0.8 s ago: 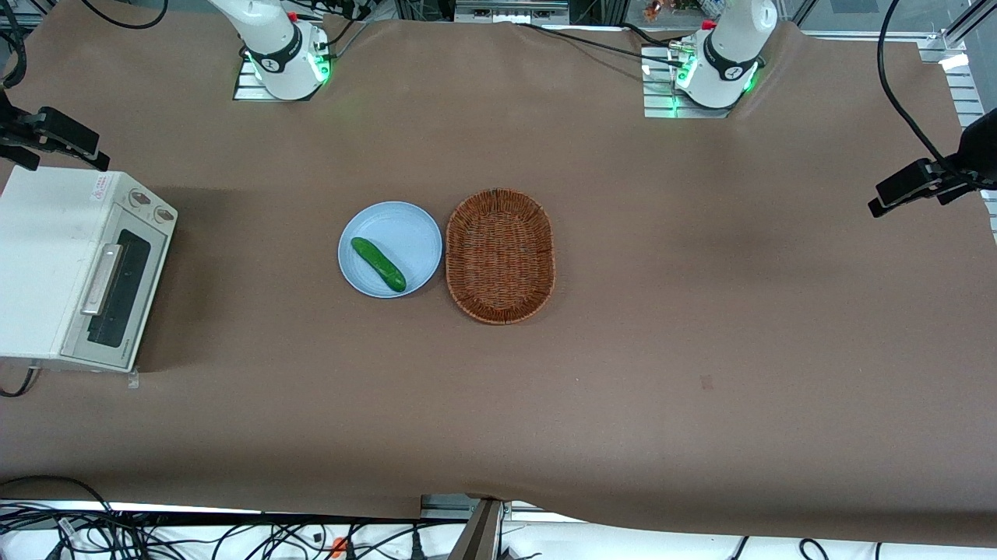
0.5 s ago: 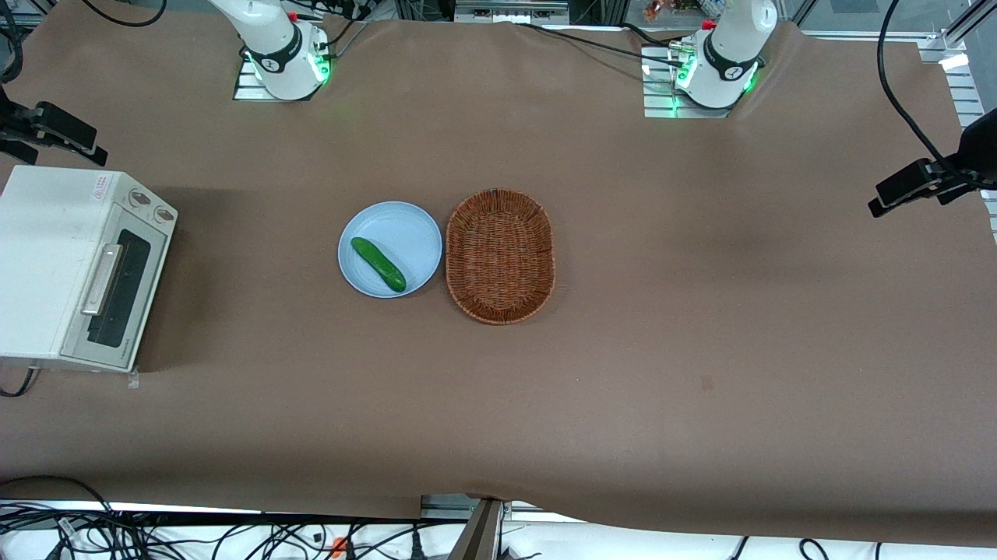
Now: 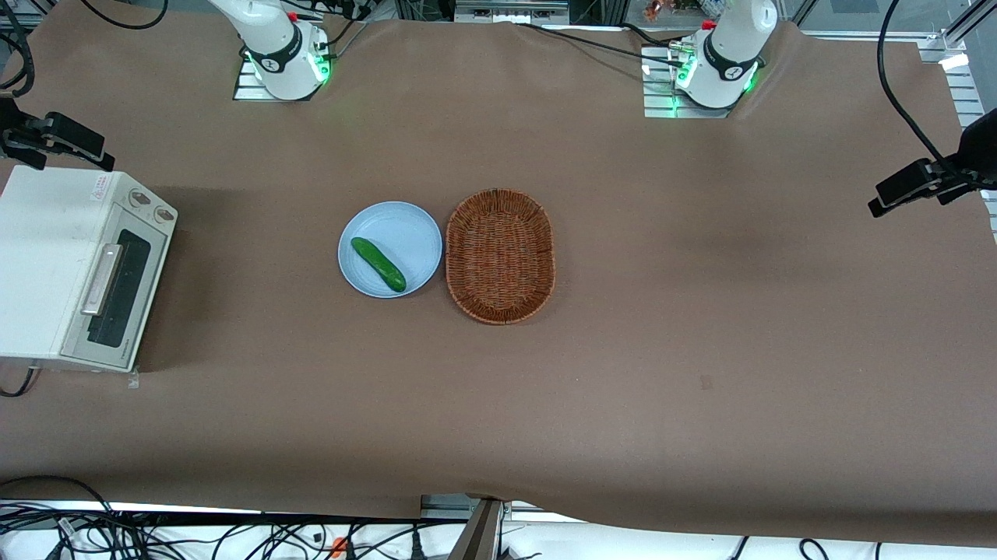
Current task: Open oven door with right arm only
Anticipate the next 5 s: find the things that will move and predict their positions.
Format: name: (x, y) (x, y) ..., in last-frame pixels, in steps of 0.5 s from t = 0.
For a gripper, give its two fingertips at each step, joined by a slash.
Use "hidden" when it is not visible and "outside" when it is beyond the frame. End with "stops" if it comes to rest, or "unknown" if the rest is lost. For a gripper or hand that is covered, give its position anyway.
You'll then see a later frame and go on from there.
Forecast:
toaster oven door: (117, 288) (117, 288) (117, 288) (117, 288) (117, 288) (117, 288) (117, 288) (122, 287) (140, 289) (171, 295) (187, 302)
gripper: (47, 164)/(109, 166) (57, 168)/(117, 169) (97, 166)/(113, 166) (81, 189)/(82, 189) (82, 274)/(83, 274) (84, 290)/(84, 290) (95, 288)/(96, 288) (98, 288)/(99, 288) (154, 294)/(155, 294) (195, 304)/(196, 305) (219, 310)/(219, 310)

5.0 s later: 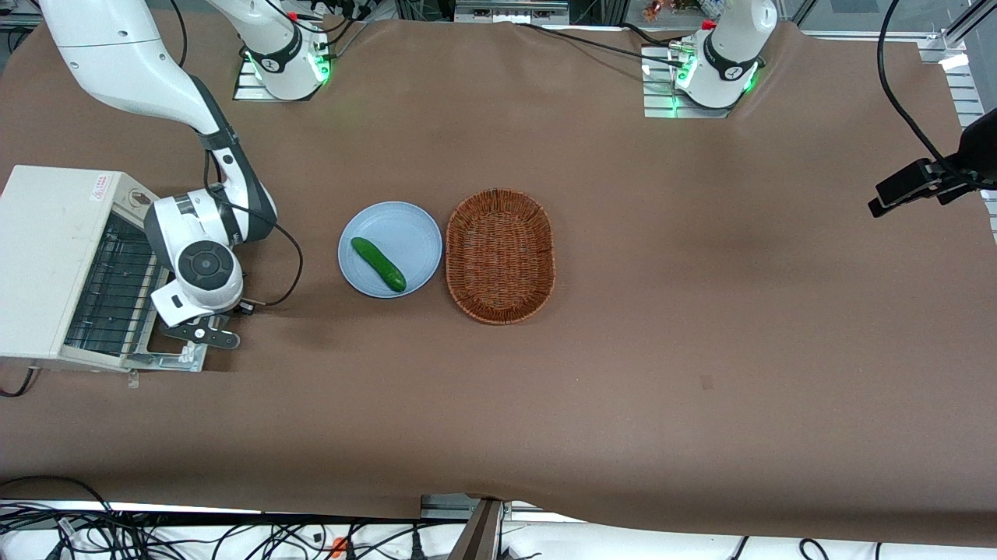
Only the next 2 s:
gripper: (219, 310)/(220, 310) (257, 313)/(258, 313) (171, 302)/(186, 303) (100, 253)/(155, 244) (76, 200)/(140, 195)

